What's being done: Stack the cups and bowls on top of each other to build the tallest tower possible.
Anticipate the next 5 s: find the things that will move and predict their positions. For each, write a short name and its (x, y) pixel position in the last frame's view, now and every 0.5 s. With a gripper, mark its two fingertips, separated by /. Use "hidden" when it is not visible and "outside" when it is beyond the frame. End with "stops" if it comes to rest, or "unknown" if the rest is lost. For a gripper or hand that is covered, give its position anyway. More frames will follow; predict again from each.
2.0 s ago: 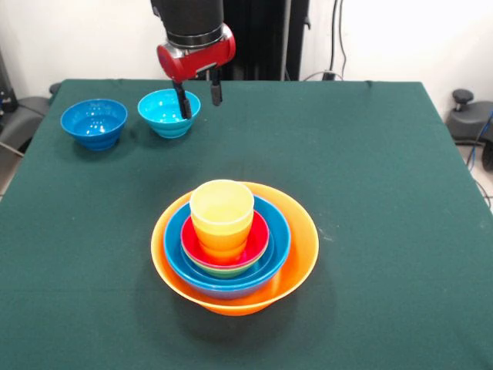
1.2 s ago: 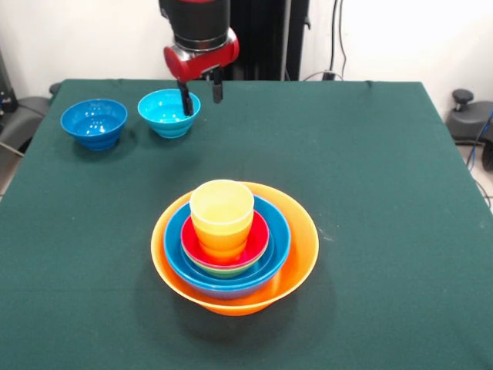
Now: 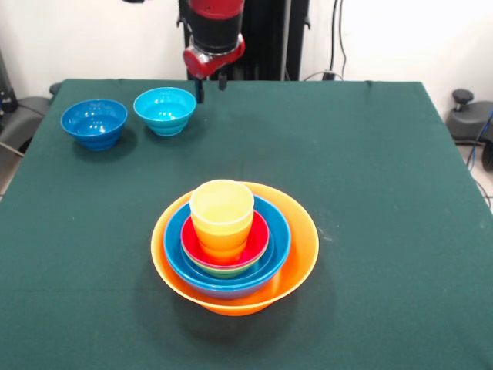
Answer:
light blue bowl: (165, 110) (165, 110) (165, 110) (165, 110) (165, 110) (165, 110) (166, 108) (173, 99) (154, 101) (143, 98) (135, 83)
gripper: (226, 92)/(211, 102) (225, 73)/(207, 82) (226, 73)/(206, 80) (213, 85)/(189, 85) (202, 84)/(179, 83) (210, 97)/(188, 97) (213, 107)/(191, 107) (202, 113)/(189, 113) (184, 109)/(182, 109) (176, 106)/(175, 106) (168, 90)/(168, 90)

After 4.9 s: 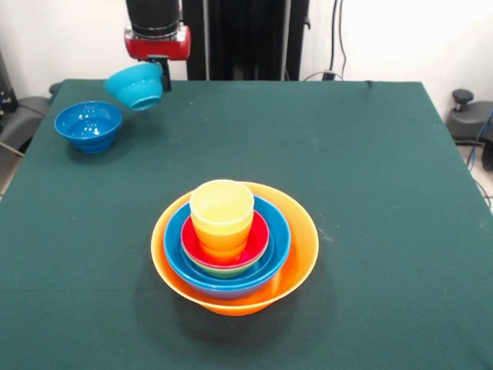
light blue bowl: (136, 86) (131, 74) (126, 57) (127, 49) (143, 60) (170, 86) (191, 117) (191, 141) (181, 152) (174, 153) (177, 153)
gripper: (170, 94)/(170, 94) (167, 80)/(167, 80) (165, 66)/(165, 66) (171, 56)/(171, 56) (184, 67)/(184, 67) (219, 93)/(219, 93) (239, 124)/(239, 124) (236, 151)/(236, 151) (223, 161)/(223, 161) (214, 161)/(214, 161) (220, 160)/(220, 160)

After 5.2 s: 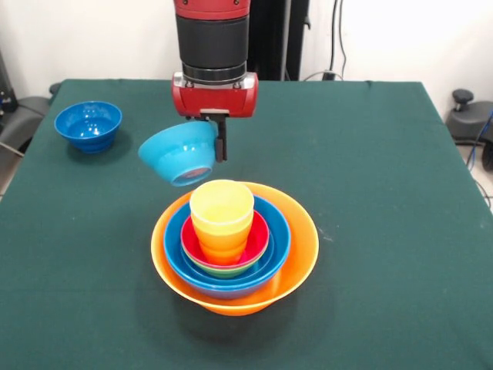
light blue bowl: (180, 153) (181, 151) (180, 148) (177, 139) (177, 128) (175, 130) (176, 132) (204, 136) (246, 141) (237, 150) (232, 156)
gripper: (221, 160)/(221, 160) (224, 159)/(224, 159) (223, 157)/(223, 157) (220, 149)/(220, 149) (223, 139)/(223, 139) (222, 141)/(222, 141) (221, 144)/(221, 144) (259, 149)/(259, 149) (295, 151)/(295, 151) (281, 160)/(281, 160) (277, 166)/(277, 166)

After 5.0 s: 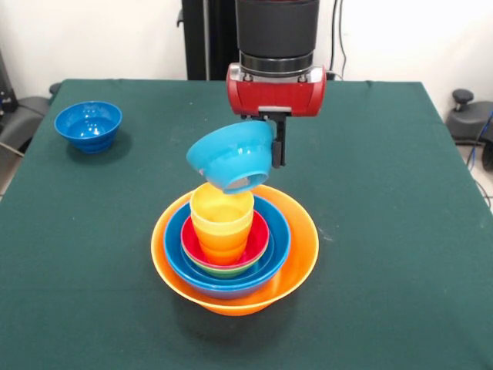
light blue bowl: (232, 156) (230, 158) (225, 160) (215, 160) (218, 173) (219, 181) stops
gripper: (277, 166)/(277, 166) (275, 168)/(275, 168) (269, 171)/(269, 171) (259, 171)/(259, 171) (259, 171)/(249, 170) (260, 170)/(227, 168) (262, 170)/(228, 168) (265, 161)/(231, 159) (266, 137)/(231, 136) (270, 123)/(233, 122) (275, 108)/(237, 108)

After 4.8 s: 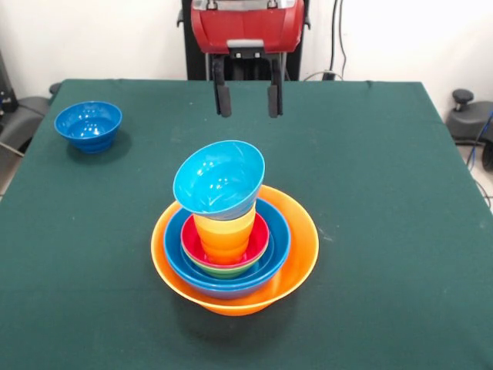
gripper: (273, 116)/(235, 116) (271, 88)/(234, 89) (255, 51)/(220, 53) (231, 31)/(200, 33) (189, 26)/(159, 28) (174, 26)/(145, 28) (165, 58)/(136, 60) (163, 78)/(134, 80) (143, 83)/(116, 85) (116, 79)/(91, 81) (122, 82)/(96, 84)

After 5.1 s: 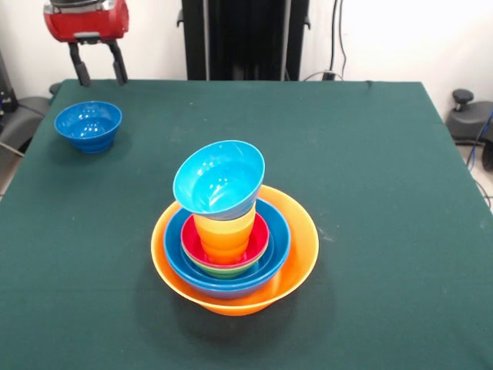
gripper: (125, 85)/(99, 87) (142, 101)/(115, 104) (147, 108)/(120, 111) (147, 116)/(120, 118) (147, 122)/(120, 124) (148, 123)/(122, 126) (145, 134)/(119, 137) (149, 142)/(124, 145) (147, 141)/(122, 144) (122, 130)/(96, 131) (114, 124)/(88, 125)

